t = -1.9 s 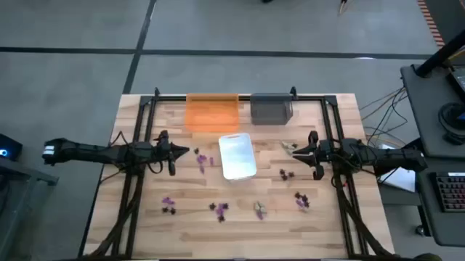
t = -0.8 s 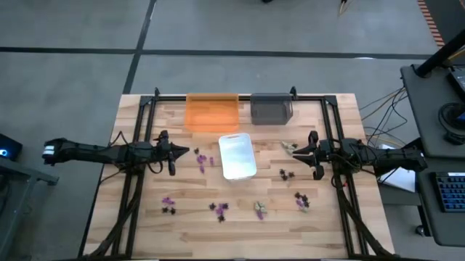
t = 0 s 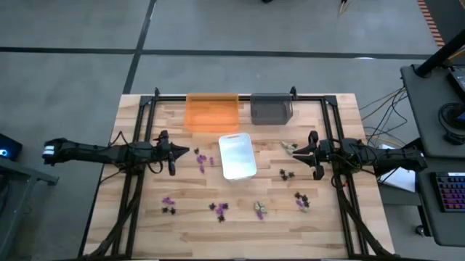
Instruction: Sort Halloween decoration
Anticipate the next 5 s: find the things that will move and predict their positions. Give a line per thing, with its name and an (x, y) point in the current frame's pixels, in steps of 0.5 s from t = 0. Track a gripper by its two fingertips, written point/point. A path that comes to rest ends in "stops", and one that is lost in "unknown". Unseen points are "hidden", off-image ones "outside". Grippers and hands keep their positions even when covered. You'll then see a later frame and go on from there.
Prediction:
robot's left gripper: (189, 150)/(189, 150) (189, 150)/(189, 150) (189, 150)/(189, 150) (190, 146)/(190, 146) (180, 132)/(180, 132) (188, 134)/(188, 134) (207, 142)/(207, 142) (211, 143)/(211, 143) (209, 145)/(209, 145) (214, 149)/(214, 149) (214, 150)/(214, 150)
robot's right gripper: (291, 158)/(291, 155) (291, 158)/(291, 155) (291, 158)/(291, 155) (291, 158)/(291, 155) (294, 151)/(294, 149) (288, 148)/(288, 146) (285, 151)/(285, 150) (287, 149)/(289, 147) (289, 148)/(291, 147) (286, 149)/(288, 148) (285, 153)/(287, 151)

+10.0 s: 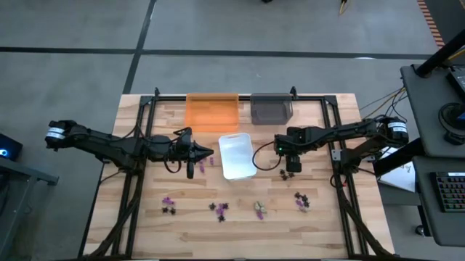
robot's right gripper: (288, 156)/(288, 148) (287, 157)/(287, 150) (288, 159)/(288, 152) (287, 158)/(287, 155) (285, 157)/(285, 157) (268, 153)/(268, 153) (239, 144)/(239, 144) (236, 145)/(236, 145) (238, 150)/(238, 149) stops

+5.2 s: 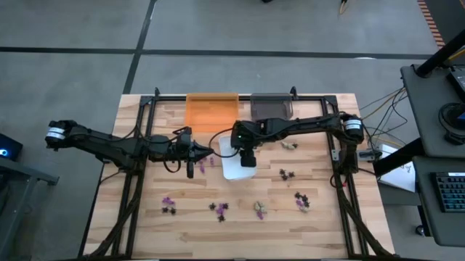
robot's left gripper: (214, 151)/(214, 151) (213, 157)/(213, 157) (209, 172)/(209, 172) (202, 183)/(202, 183) (200, 179)/(200, 179) (201, 171)/(204, 173) (199, 168)/(204, 171) (199, 167)/(204, 169) (201, 168)/(202, 168) (198, 170)/(198, 170) (204, 187)/(204, 187)
robot's right gripper: (239, 152)/(239, 145) (254, 164)/(253, 159) (270, 175)/(269, 171) (273, 174)/(272, 171) (272, 175)/(272, 171) (271, 174)/(271, 171) stops

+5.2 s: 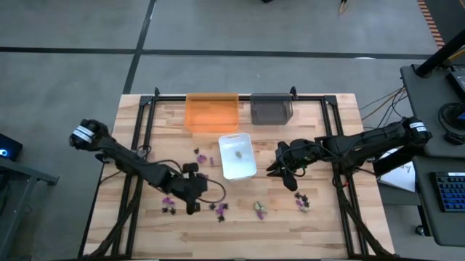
small purple Halloween toy: (204, 177) (205, 177) (205, 177) (206, 178) (205, 177) (203, 167) (201, 149) (199, 129) (197, 107) hidden hidden
robot's left gripper: (206, 189)/(206, 189) (205, 179)/(206, 181) (203, 174)/(206, 182) (202, 175)/(203, 177) (204, 177)/(204, 177) (204, 167)/(204, 167) (201, 143)/(201, 143) (199, 128)/(199, 128) (197, 107)/(197, 107) stops

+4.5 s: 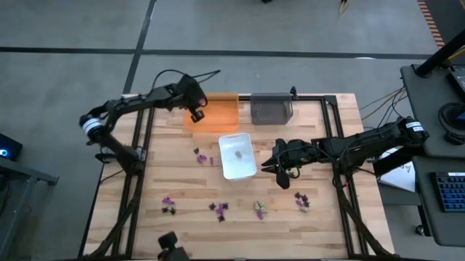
robot's left gripper: (198, 104)/(198, 104) (197, 106)/(197, 107) (195, 103)/(198, 108) (219, 113)/(220, 117) (231, 130)/(231, 132) (235, 138)/(235, 141) stops
robot's right gripper: (262, 170)/(262, 166) (262, 170)/(262, 166) (261, 168)/(262, 164) (261, 167)/(262, 165) (267, 171)/(268, 170) (281, 173)/(282, 172) (298, 171)/(300, 170) (291, 167)/(293, 166) (292, 174)/(292, 172) stops

